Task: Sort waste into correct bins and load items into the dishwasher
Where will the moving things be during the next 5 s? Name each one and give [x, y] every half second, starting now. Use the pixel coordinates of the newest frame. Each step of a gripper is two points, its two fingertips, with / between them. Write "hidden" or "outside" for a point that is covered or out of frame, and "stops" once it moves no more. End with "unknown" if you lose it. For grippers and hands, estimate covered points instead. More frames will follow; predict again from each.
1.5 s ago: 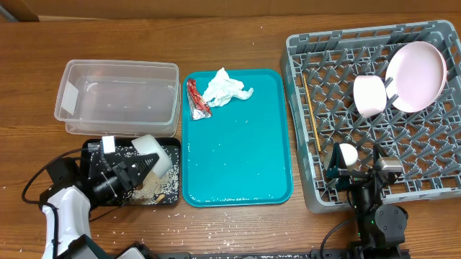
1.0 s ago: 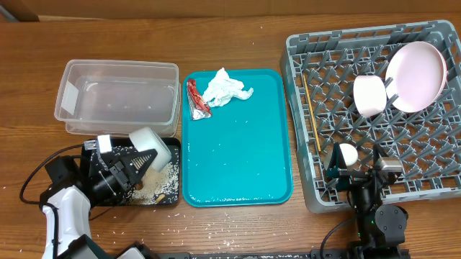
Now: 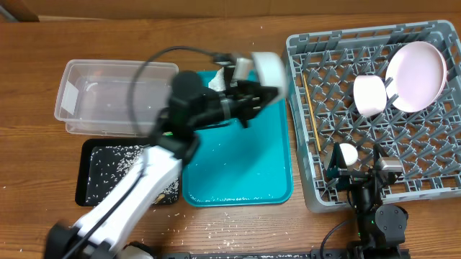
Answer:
white bowl: [269, 76] [298, 77] [326, 78] stops
crumpled white napkin: [222, 86] [222, 86] [222, 86] hidden hidden hidden [229, 105] hidden hidden hidden [147, 111]
robot's left gripper: [283, 88]/[283, 88] [338, 67]/[339, 67] [334, 77]/[344, 78] [288, 78]/[306, 66] [220, 79]/[253, 80] [223, 100]/[238, 102] [232, 111]/[233, 111] [193, 69]/[193, 69] [223, 92]/[223, 92] [179, 81]/[179, 81] [178, 83]/[201, 83]

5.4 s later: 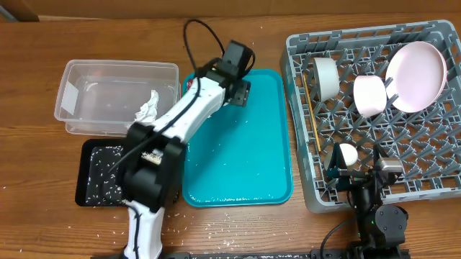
red foil wrapper: [197, 101] [197, 101] [197, 102] [197, 103] [197, 104] hidden hidden [144, 109] hidden hidden [121, 102]
robot's left gripper: [215, 88]/[239, 94] [227, 103]/[231, 105] [223, 104]/[236, 108] [217, 99]/[217, 99] [162, 83]/[183, 81] [196, 107]/[214, 105] [203, 113]/[203, 113] [156, 86]/[159, 85] [126, 110]/[167, 100] [128, 136]/[173, 125] [122, 107]/[171, 113]

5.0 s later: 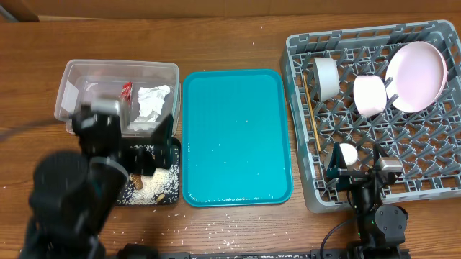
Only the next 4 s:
robot's left gripper: [121, 109]/[170, 116] [136, 132]/[178, 141] [145, 149]/[183, 155] stops

